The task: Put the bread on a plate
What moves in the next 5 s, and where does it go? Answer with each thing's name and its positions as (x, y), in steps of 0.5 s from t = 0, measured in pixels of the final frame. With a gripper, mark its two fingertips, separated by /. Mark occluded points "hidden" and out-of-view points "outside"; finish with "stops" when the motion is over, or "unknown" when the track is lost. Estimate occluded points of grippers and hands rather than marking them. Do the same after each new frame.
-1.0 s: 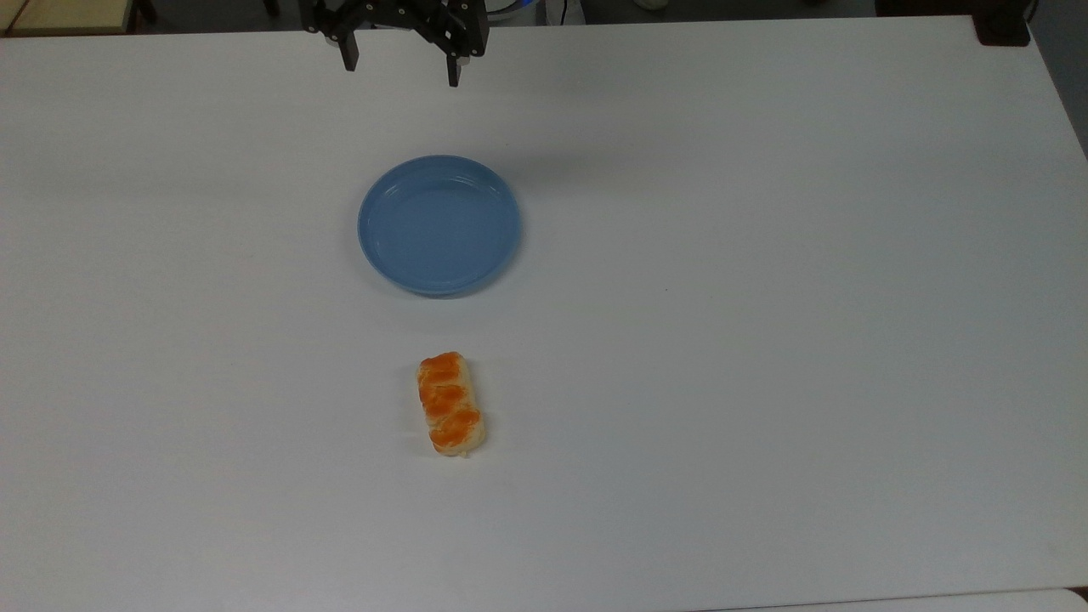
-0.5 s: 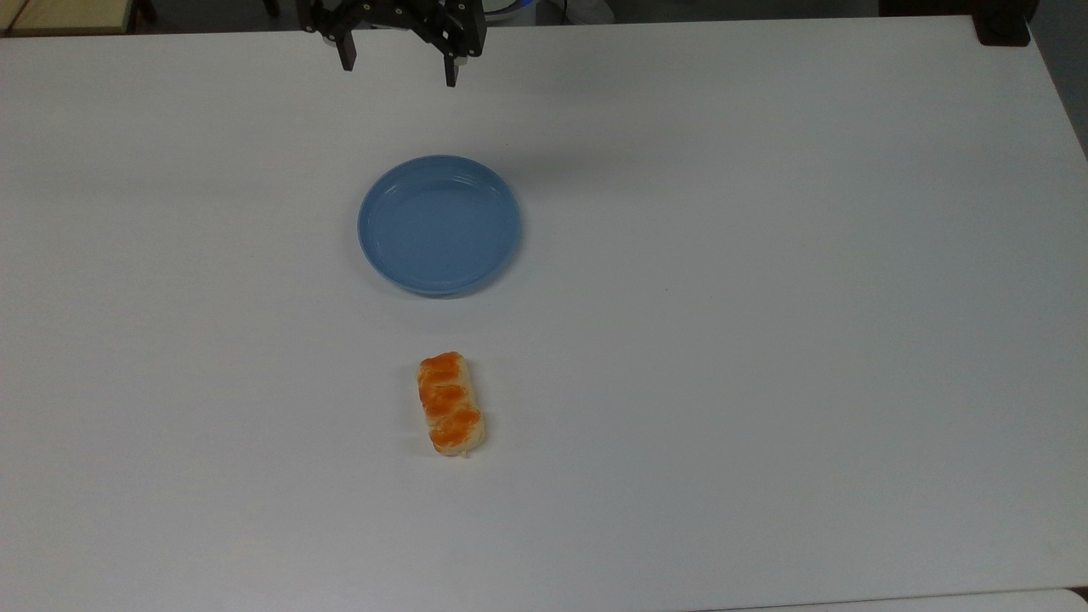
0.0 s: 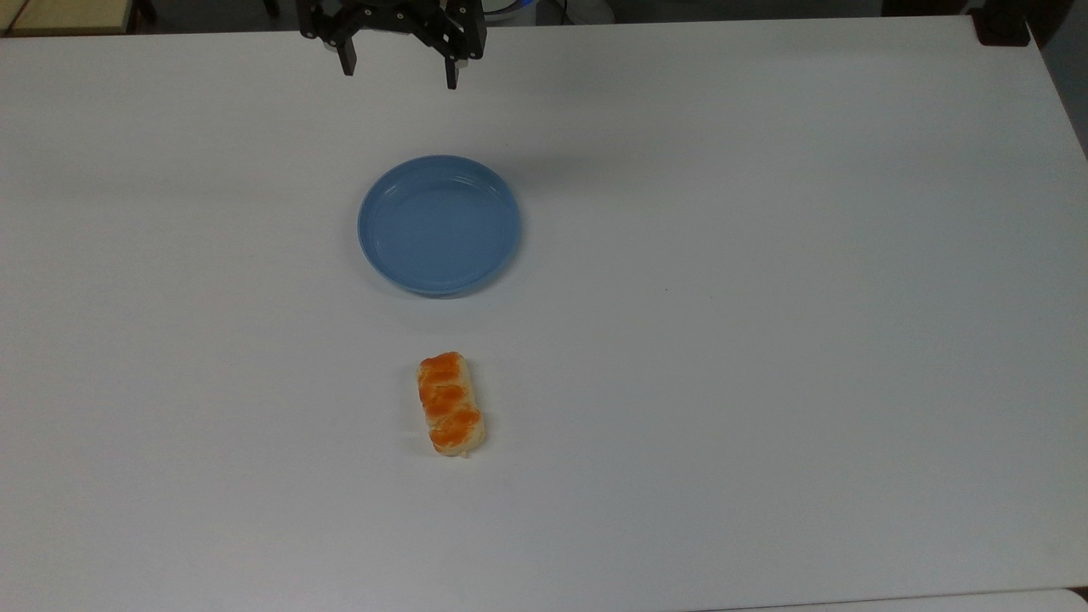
golden bread roll: (451, 405) (451, 405) (451, 405) (451, 405) (451, 405) (451, 405) (451, 405) (443, 408) (429, 392) (441, 298) (451, 234)
gripper: (355, 69)/(448, 81) (356, 116)/(448, 122) (344, 216)/(434, 216) (371, 296)/(458, 293) (387, 345)/(470, 341) (400, 382)/(479, 378) (414, 398)/(484, 396) (414, 401)/(464, 401) (397, 388)/(450, 388) (404, 293)/(458, 294) (423, 225)/(473, 224)

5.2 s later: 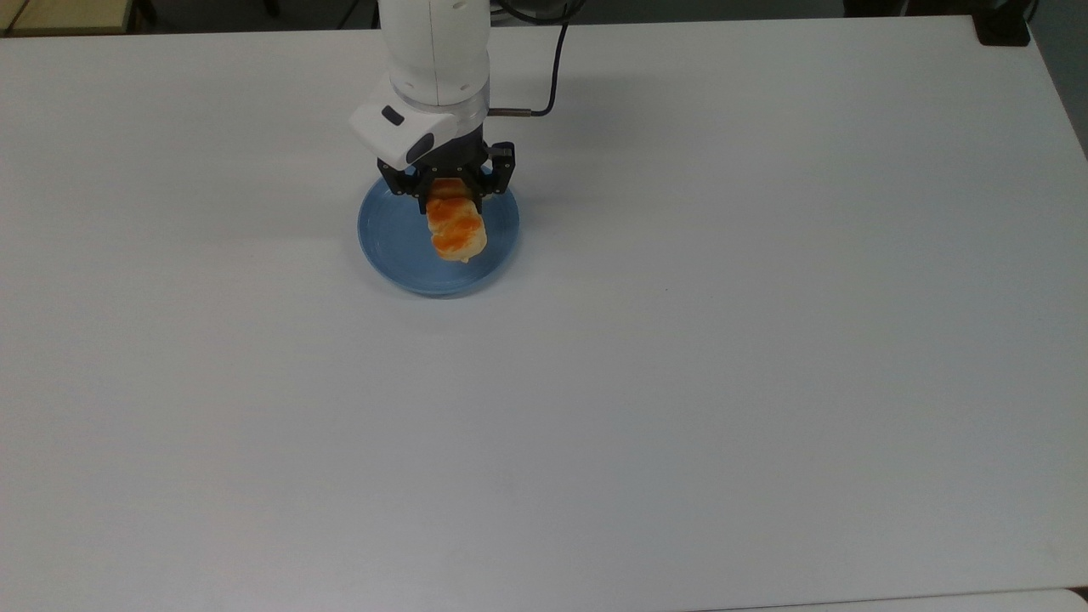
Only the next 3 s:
gripper: (427, 210)/(477, 209) (432, 210)/(481, 211) (421, 228)/(489, 231) (413, 211)/(485, 215) (395, 124)/(476, 136) (346, 50)/(436, 67) (346, 49)/(436, 67)

